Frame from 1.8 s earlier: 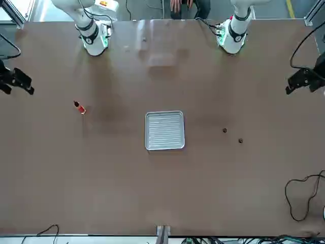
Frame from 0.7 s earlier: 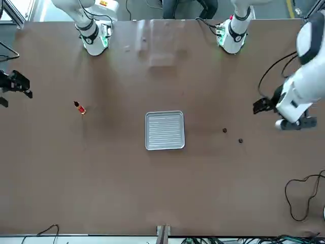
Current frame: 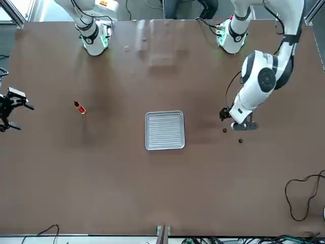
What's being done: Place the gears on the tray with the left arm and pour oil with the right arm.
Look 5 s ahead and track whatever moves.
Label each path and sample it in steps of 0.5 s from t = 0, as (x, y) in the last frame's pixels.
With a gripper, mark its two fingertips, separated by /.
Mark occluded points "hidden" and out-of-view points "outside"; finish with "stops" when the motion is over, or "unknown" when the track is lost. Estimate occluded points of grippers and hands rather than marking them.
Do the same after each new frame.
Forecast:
left gripper: (34, 109)/(20, 129) (42, 110)/(32, 131) (50, 110)/(45, 131) (59, 109)/(55, 128) (67, 105)/(64, 123) (72, 101)/(71, 118) (76, 99)/(75, 116) (79, 99)/(78, 116) (81, 100)/(80, 115) (82, 101)/(83, 115) (83, 103)/(84, 113)
right gripper: (222, 120)/(235, 119) (221, 125)/(232, 124) (220, 128)/(230, 128) (221, 130)/(228, 130) (223, 131)/(227, 131) (220, 135)/(223, 136) (204, 133)/(207, 135) (176, 124)/(179, 126) (169, 128)/(172, 129) (161, 131)/(165, 132) (175, 135)/(181, 137)

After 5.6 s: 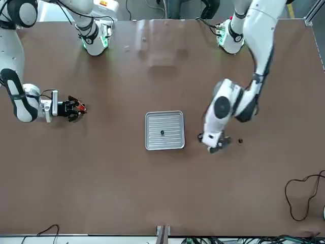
red oil bottle with black nozzle: (80, 107) (82, 109) (83, 110) (89, 113) (98, 118) (108, 122) (114, 124) (117, 124) (120, 124) (124, 123) (131, 122)
left gripper: (84, 106)/(85, 112) (86, 107)/(87, 114) (88, 108)/(88, 116) (93, 111)/(93, 119) (102, 116)/(102, 123) (112, 120)/(111, 128) (119, 121)/(117, 129) (122, 121)/(121, 129) (124, 121)/(123, 128) (128, 120)/(127, 128) (135, 119)/(134, 127)
right gripper: (200, 141)/(208, 144) (216, 140)/(224, 142) (233, 140)/(241, 140) (239, 140)/(245, 140) (239, 141)/(243, 141) (239, 143)/(243, 143) (221, 146)/(225, 147) (189, 140)/(193, 142) (173, 136)/(176, 138) (169, 137)/(175, 139) (185, 144)/(195, 147)

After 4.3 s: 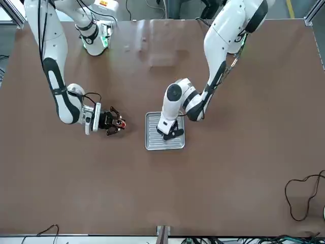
red oil bottle with black nozzle: (121, 124) (128, 122) (135, 121) (142, 120) (153, 117) (159, 115) (162, 113) (166, 112) (169, 109) stops
left gripper: (125, 120)/(124, 128) (132, 119)/(131, 127) (139, 118)/(138, 126) (146, 117)/(145, 125) (157, 115)/(155, 122) (164, 112)/(161, 119) (167, 109)/(164, 117) (171, 107)/(167, 114) (174, 103)/(170, 108) (175, 101)/(172, 105) (175, 101)/(172, 105)
right gripper: (163, 134)/(167, 136) (179, 141)/(187, 144) (195, 148)/(207, 152) (211, 155)/(226, 160) (244, 138)/(265, 139) (258, 126)/(281, 125) (261, 117)/(283, 116) (263, 107)/(285, 107) (266, 108)/(288, 108) stops

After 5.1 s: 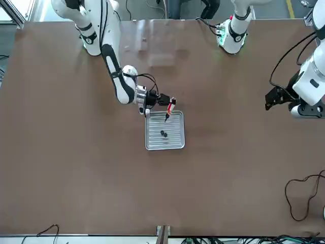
red oil bottle with black nozzle: (170, 109) (169, 110) (169, 110) (169, 111) (168, 112) (166, 113) (162, 115) (156, 117) (146, 120) (129, 120) (109, 115)
left gripper: (175, 101)/(172, 105) (175, 102)/(172, 105) (174, 102)/(172, 105) (174, 102)/(172, 106) (172, 105)/(170, 110) (170, 108)/(168, 114) (166, 112)/(164, 119) (160, 115)/(158, 123) (150, 118)/(148, 125) (133, 118)/(131, 125) (113, 113)/(112, 121)
right gripper: (267, 110)/(290, 110) (267, 108)/(291, 109) (269, 105)/(292, 106) (272, 103)/(295, 102) stops

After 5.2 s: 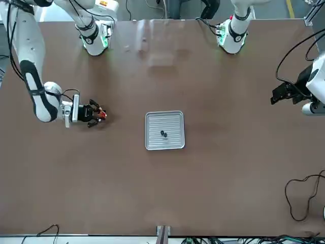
red oil bottle with black nozzle: (102, 113) (87, 110) (82, 109) stops
left gripper: (105, 111)/(105, 119) (91, 109)/(91, 116) (86, 107)/(85, 114) (86, 107)/(86, 114) (86, 109)/(85, 116) (85, 108)/(85, 118) (85, 105)/(84, 121) (84, 102)/(84, 120) (81, 98)/(81, 117) (76, 92)/(76, 113) (72, 87)/(71, 110)
right gripper: (272, 104)/(295, 104) (272, 104)/(294, 104) (272, 104)/(294, 104) (279, 105)/(302, 104) (282, 105)/(305, 104) (284, 94)/(309, 93) (286, 90)/(311, 88) (285, 91)/(309, 89) (283, 91)/(308, 89) stops

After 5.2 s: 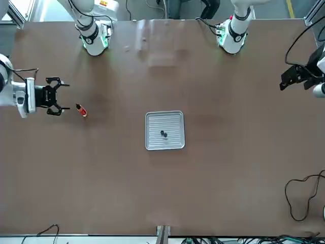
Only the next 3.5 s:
left gripper: (70, 85)/(70, 108) (69, 91)/(63, 114) (68, 98)/(57, 119) (66, 99)/(51, 113) (56, 96)/(38, 105) (45, 92)/(24, 96) (36, 86)/(14, 87) (37, 83)/(16, 83)

